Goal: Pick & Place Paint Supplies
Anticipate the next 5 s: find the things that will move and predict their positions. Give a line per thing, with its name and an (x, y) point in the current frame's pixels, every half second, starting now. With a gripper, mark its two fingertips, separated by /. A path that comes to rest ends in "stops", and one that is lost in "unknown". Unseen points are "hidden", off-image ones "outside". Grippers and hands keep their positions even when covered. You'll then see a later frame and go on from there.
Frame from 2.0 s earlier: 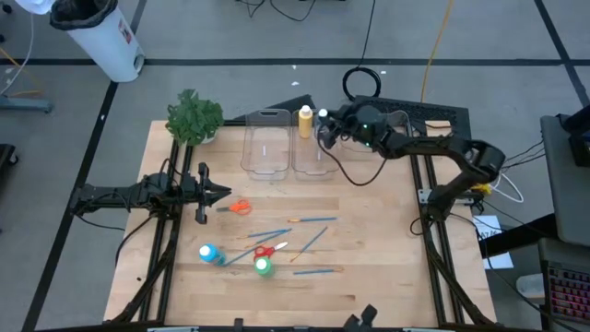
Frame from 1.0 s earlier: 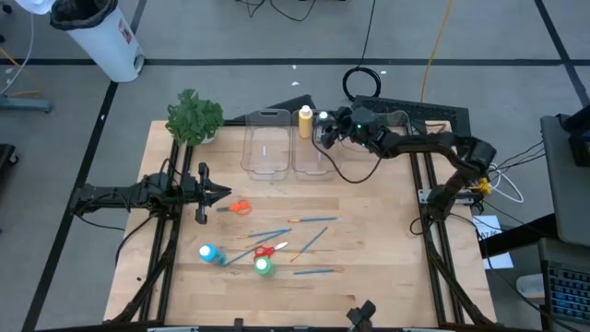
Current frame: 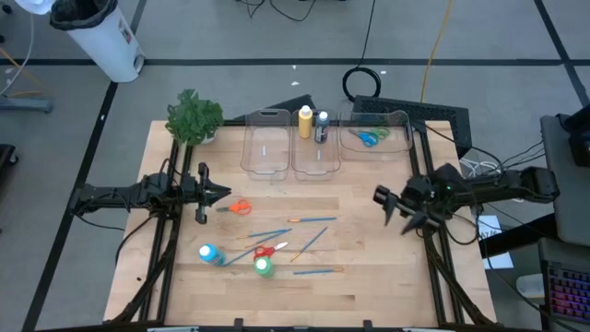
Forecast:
robot's left gripper: (231, 190)/(231, 193) (231, 190)/(231, 193) (231, 190)/(231, 193) (231, 190)/(231, 193) (231, 189)/(231, 192) (228, 185)/(228, 188) (224, 181)/(224, 183) (223, 184)/(222, 186) (225, 176)/(225, 178) (239, 184)/(239, 187) (250, 198)/(251, 214)
robot's right gripper: (401, 231)/(386, 224) (404, 239)/(396, 236) (396, 240)/(396, 240) (394, 247)/(394, 247) (362, 231)/(362, 231) (353, 218)/(353, 218) stops

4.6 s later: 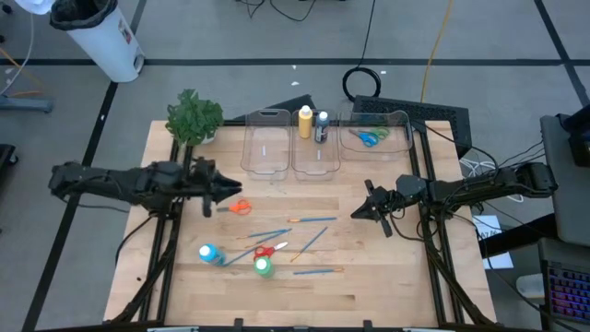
orange-handled scissors: (236, 207) (236, 207) (236, 207) (235, 207) (230, 206) (225, 206) (220, 209) hidden hidden hidden hidden
robot's left gripper: (244, 184)/(244, 190) (244, 195)/(247, 211) (241, 199)/(246, 213) (246, 211)/(248, 222) (245, 210)/(248, 217) (233, 199)/(235, 202) (212, 197)/(214, 203) (209, 204)/(216, 214) (213, 214)/(218, 220) (215, 211)/(218, 214) (218, 214)/(218, 214)

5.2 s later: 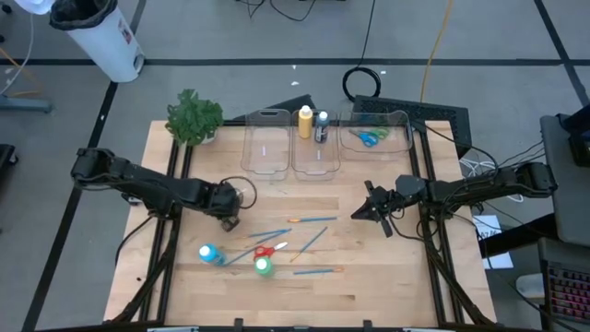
orange-handled scissors: hidden hidden (302, 223) (308, 217) (310, 215) (309, 222) (310, 226) (315, 231) (324, 220) (345, 196) (355, 182)
robot's left gripper: (225, 209)/(225, 210) (262, 204)/(262, 204) (303, 232)/(303, 232) (312, 222)/(312, 222) (311, 221)/(311, 221) (308, 234)/(308, 234) (308, 233)/(308, 233) (310, 226)/(310, 227) (301, 200)/(301, 212) (274, 185)/(275, 199) (259, 175)/(261, 187)
robot's right gripper: (351, 216)/(351, 216) (351, 214)/(351, 214) (355, 203)/(352, 192) (331, 211)/(328, 196) (316, 220)/(311, 204) (316, 221)/(311, 205) (311, 233)/(305, 220) (311, 236)/(310, 234) (314, 222)/(313, 220) (340, 192)/(340, 191) (351, 178)/(351, 177)

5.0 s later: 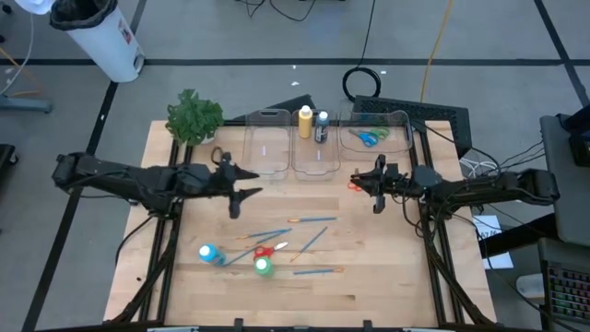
orange-handled scissors: (355, 182) (355, 182) (355, 181) (355, 188) (355, 193) (356, 196) (356, 196) (358, 203) (367, 222) (374, 236) (369, 223)
robot's left gripper: (259, 175)/(261, 187) (236, 167)/(239, 177) (231, 162)/(236, 170) stops
robot's right gripper: (351, 178)/(351, 177) (351, 178)/(351, 177) (352, 177)/(352, 176) (351, 181)/(351, 180) (351, 189)/(351, 188) (352, 192)/(351, 191) (352, 192)/(352, 191) (352, 195)/(352, 193) (366, 227)/(365, 226) (372, 237)/(371, 236) (367, 220)/(366, 218)

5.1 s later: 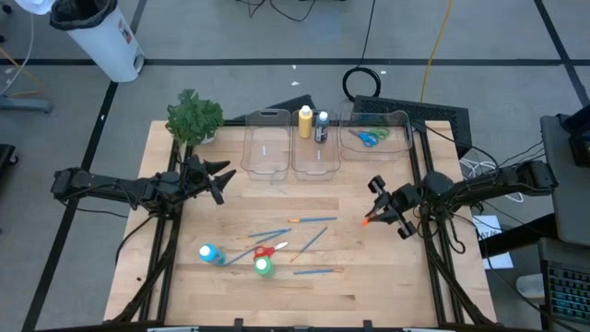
orange-handled scissors: (368, 219) (354, 180) (354, 151) hidden hidden hidden hidden hidden hidden hidden (368, 136)
robot's right gripper: (368, 217)/(367, 216) (353, 174)/(353, 172) (348, 142)/(349, 141) (356, 125)/(356, 124) (366, 121)/(367, 121) (366, 123)/(368, 122) (366, 124)/(368, 124) (363, 126)/(368, 123) (356, 124)/(362, 120) (352, 140)/(354, 130) (350, 182)/(346, 170)

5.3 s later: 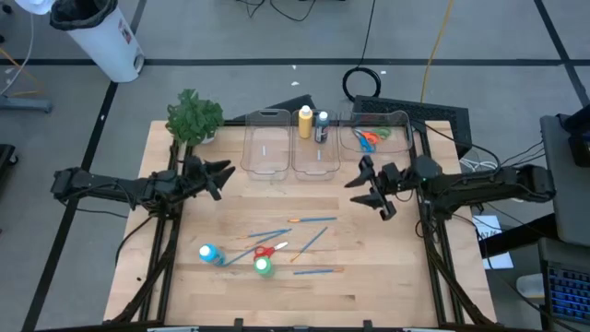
light blue paint bottle: (212, 255) (212, 255) (212, 255) (212, 255) (212, 255) (212, 255) (214, 254) (216, 253) (219, 252) (223, 249) (227, 247)
robot's left gripper: (232, 162)/(236, 168) (234, 206)/(226, 216) (253, 216)/(245, 236) (209, 214)/(211, 235) (204, 219)/(208, 239) (195, 239)/(201, 257) (186, 254)/(197, 271) (195, 254)/(206, 272) (214, 243)/(226, 261) (222, 239)/(235, 256) (229, 236)/(240, 251)

